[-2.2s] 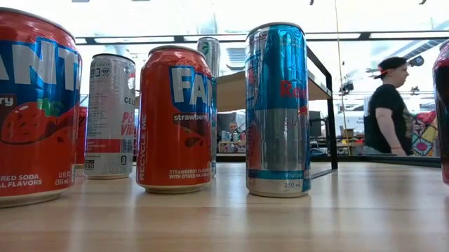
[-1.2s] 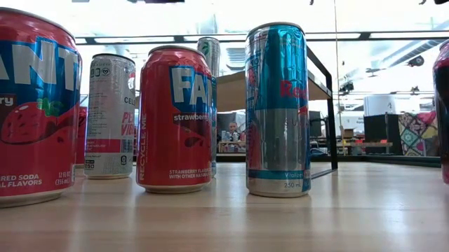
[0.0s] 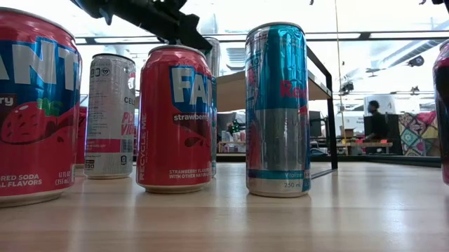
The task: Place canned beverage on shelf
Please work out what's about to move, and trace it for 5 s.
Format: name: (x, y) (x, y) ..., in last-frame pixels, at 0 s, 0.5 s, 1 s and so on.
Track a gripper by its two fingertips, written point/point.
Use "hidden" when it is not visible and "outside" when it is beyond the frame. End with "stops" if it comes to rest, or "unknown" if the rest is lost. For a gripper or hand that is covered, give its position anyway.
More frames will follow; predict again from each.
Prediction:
robot's left gripper: (210, 47)/(210, 47) (211, 48)/(211, 48) (209, 38)/(209, 38) (181, 35)/(181, 35) (191, 62)/(191, 62) (196, 62)/(196, 62) (196, 61)/(196, 61) (187, 50)/(187, 50) (185, 4)/(185, 4) outside outside
robot's right gripper: outside outside outside outside outside outside outside (444, 10)/(444, 10) (437, 2)/(437, 2) outside outside

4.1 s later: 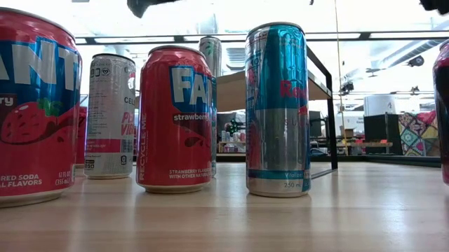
blue and silver Red Bull can: hidden hidden hidden hidden hidden hidden (417, 62) (340, 4) hidden hidden hidden
robot's left gripper: outside outside outside outside outside outside outside outside outside outside (241, 2)/outside
robot's right gripper: outside outside outside outside outside outside (414, 21)/(433, 27) outside outside outside outside

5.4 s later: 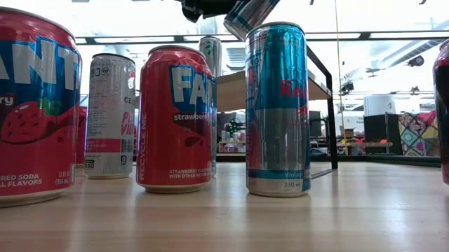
blue and silver Red Bull can: (257, 6) (239, 2) (232, 0) (215, 0) hidden hidden hidden hidden hidden hidden (235, 6)
robot's left gripper: (246, 8)/outside (245, 10)/outside (245, 9)/(249, 1) outside outside outside outside outside outside outside outside

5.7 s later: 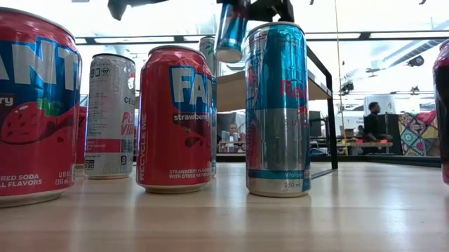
blue and silver Red Bull can: (233, 27) (219, 32) (213, 37) (213, 41) stops
robot's left gripper: outside outside outside outside outside (160, 0)/(160, 0) (160, 1)/(160, 1) (161, 1)/(161, 1) outside (181, 1)/(181, 1) (202, 21)/(202, 21)
robot's right gripper: (219, 2)/(232, 15) (201, 9)/(217, 19) (199, 17)/(216, 25) (197, 25)/(214, 33) (196, 28)/(214, 35) (196, 28)/(215, 36) (194, 27)/(216, 36) (194, 16)/(220, 28) outside outside outside

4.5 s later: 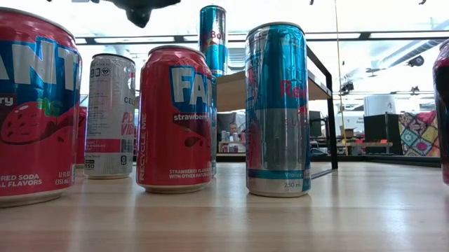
blue and silver Red Bull can: (213, 42) (213, 42) (214, 43) (216, 43) (217, 44) (219, 44) (224, 45) (228, 46) stops
robot's left gripper: (181, 1)/(181, 1) (202, 21)/(202, 21) (207, 35)/(207, 35) (207, 37)/(207, 37) (207, 42)/(207, 42) (204, 39)/(204, 39) (205, 37)/(205, 37) (206, 35)/(206, 35) (221, 42)/(221, 42) (223, 52)/(223, 52) (221, 42)/(221, 42)
robot's right gripper: outside outside (247, 24)/(247, 24) (226, 41)/(226, 41) (224, 34)/(224, 34) (231, 28)/(231, 28) (236, 35)/(236, 35) (248, 35)/(248, 35) (255, 10)/(255, 10) (254, 10)/(254, 10) (234, 11)/(234, 11)

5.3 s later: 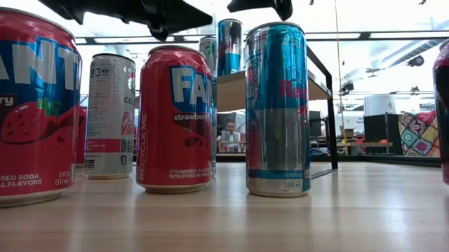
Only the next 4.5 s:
robot's left gripper: (211, 20)/(211, 20) (190, 5)/(190, 5) (185, 4)/(185, 4) (185, 5)/(185, 5) (185, 6)/(185, 6) (185, 6)/(185, 6) (190, 16)/(190, 16) (219, 34)/(219, 34) (232, 44)/(232, 44) (223, 45)/(223, 45)
robot's right gripper: (226, 8)/(226, 8) outside (229, 4)/(229, 4) (228, 22)/(228, 22) (235, 29)/(235, 29) (236, 29)/(236, 29) (233, 13)/(233, 13) (239, 6)/(239, 6) (241, 10)/(241, 10) (251, 35)/(251, 35)

